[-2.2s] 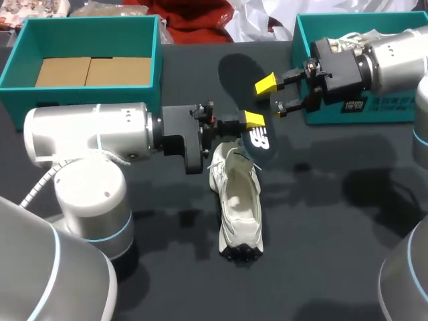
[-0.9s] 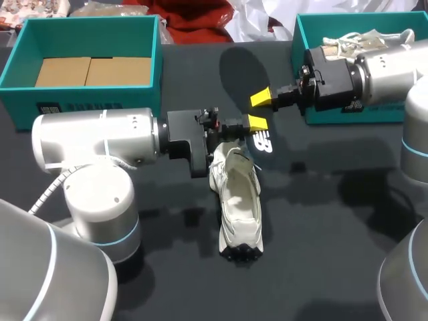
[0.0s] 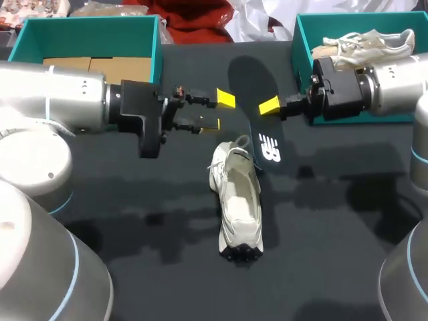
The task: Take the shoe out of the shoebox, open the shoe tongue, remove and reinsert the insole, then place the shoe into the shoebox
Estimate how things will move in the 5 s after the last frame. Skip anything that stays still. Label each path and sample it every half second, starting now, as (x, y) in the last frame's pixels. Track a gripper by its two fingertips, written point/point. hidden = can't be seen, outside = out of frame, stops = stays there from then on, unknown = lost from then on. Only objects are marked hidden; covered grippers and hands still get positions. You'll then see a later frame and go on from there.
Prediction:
black insole with white logo: (258, 112) (253, 123) (249, 126) stops
robot's left gripper: (233, 105)/(219, 125) (223, 82)/(205, 107) (238, 65)/(205, 88) (254, 50)/(214, 71) (265, 58)/(220, 69) (272, 66)/(226, 66) (275, 68)/(229, 64) (254, 70)/(207, 73) (231, 72)/(185, 81) (223, 73)/(181, 90) (210, 75)/(174, 98)
robot's right gripper: (259, 112)/(259, 113) (254, 122)/(254, 123) (251, 126)/(251, 127) stops

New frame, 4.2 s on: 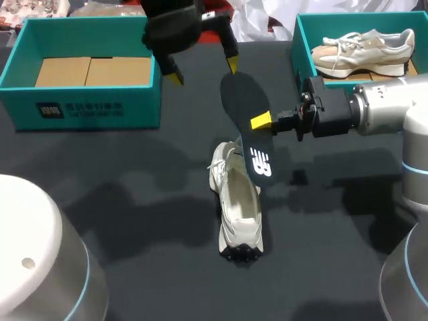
black insole with white logo: (249, 126) (249, 126) (249, 126) (249, 126) (249, 126) (249, 126) (249, 128) (244, 137) (240, 140) (238, 141) (236, 141)
robot's left gripper: (230, 71)/(185, 83) (216, 80)/(175, 98) (209, 78)/(175, 101) (204, 95)/(173, 119) (204, 107)/(181, 133) (206, 108)/(192, 136) (222, 105)/(207, 134) (228, 109)/(219, 137) (234, 119)/(229, 132) (237, 119)/(233, 130) (237, 123)/(234, 131)
robot's right gripper: (251, 126)/(251, 127) (250, 126)/(250, 127) (250, 126)/(250, 127) (250, 126)/(250, 127) (250, 126)/(250, 127) (250, 126)/(250, 127) (250, 126)/(250, 127) (243, 136)/(243, 138) (240, 139)/(240, 140) (236, 137)/(236, 139) (234, 137)/(234, 138)

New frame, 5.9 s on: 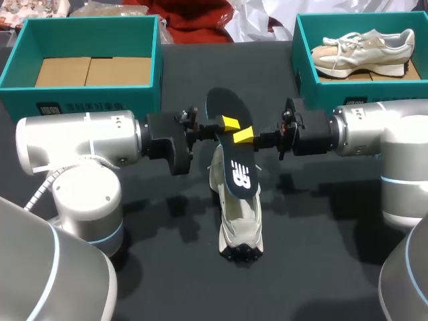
black insole with white logo: (233, 142) (228, 147) (216, 155) (219, 160) (220, 162) (229, 170) (240, 177) (239, 174) (239, 169) (242, 180) (238, 185)
robot's left gripper: (238, 127)/(237, 129) (235, 128)/(235, 130) (221, 137)/(221, 138) (219, 140)/(218, 142) (226, 146)/(225, 148) (229, 149)/(229, 151) (248, 164)/(248, 167) (246, 169)/(246, 171) (247, 173)/(247, 176) (251, 184)/(251, 187) (245, 186)/(245, 189)
robot's right gripper: (233, 140)/(233, 141) (241, 137)/(240, 150) (257, 133)/(254, 154) (280, 156)/(272, 160) (286, 172)/(278, 163) (291, 182)/(286, 165) (315, 205)/(309, 179) (309, 222)/(304, 189) (300, 230)/(297, 196) (300, 236)/(295, 201) (295, 246)/(291, 211)

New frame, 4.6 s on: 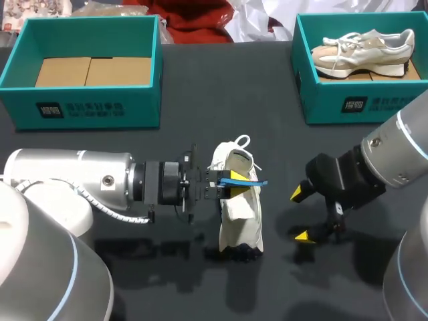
black insole with white logo: (243, 183) (237, 186) (235, 190) (234, 193) (235, 192) (238, 194) (243, 197) (248, 200) (248, 205) (247, 204) (244, 202)
robot's left gripper: (250, 185)/(250, 188) (244, 187)/(244, 190) (241, 193)/(240, 196) (239, 195)/(239, 198) (240, 195)/(239, 197) (242, 193)/(241, 196) (248, 198)/(248, 200) (256, 200)/(255, 203) (256, 206)/(256, 208) (254, 205)/(254, 207) (253, 205)/(253, 207)
robot's right gripper: (299, 240)/(294, 205) (292, 244)/(289, 209) (278, 236)/(276, 202) (268, 230)/(270, 197) (265, 231)/(266, 197) stops

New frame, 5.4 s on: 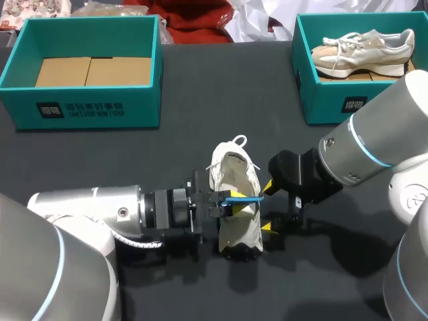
black insole with white logo: (242, 200) (242, 201) (242, 200) (243, 201) (243, 206) (246, 204) (243, 197) (239, 191) (241, 189) (241, 188) (237, 187)
robot's left gripper: (248, 202)/(248, 204) (247, 200)/(247, 203) (246, 199)/(247, 201) (246, 199)/(247, 204) (247, 192)/(248, 207) (250, 195)/(251, 208) (250, 203)/(250, 205) (242, 198)/(242, 201) (247, 191)/(247, 202) (255, 200)/(255, 202) (245, 197)/(245, 199)

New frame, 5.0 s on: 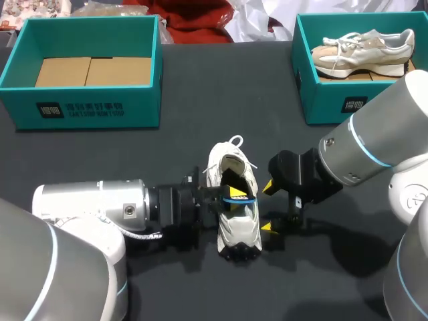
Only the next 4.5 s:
robot's left gripper: (245, 197)/(245, 199) (246, 196)/(246, 198) (246, 195)/(246, 207) (243, 206)/(243, 208) (242, 200)/(242, 202) (241, 198)/(240, 209) (244, 206)/(244, 209) (240, 196)/(240, 198) (247, 195)/(244, 208) (242, 201)/(238, 214)

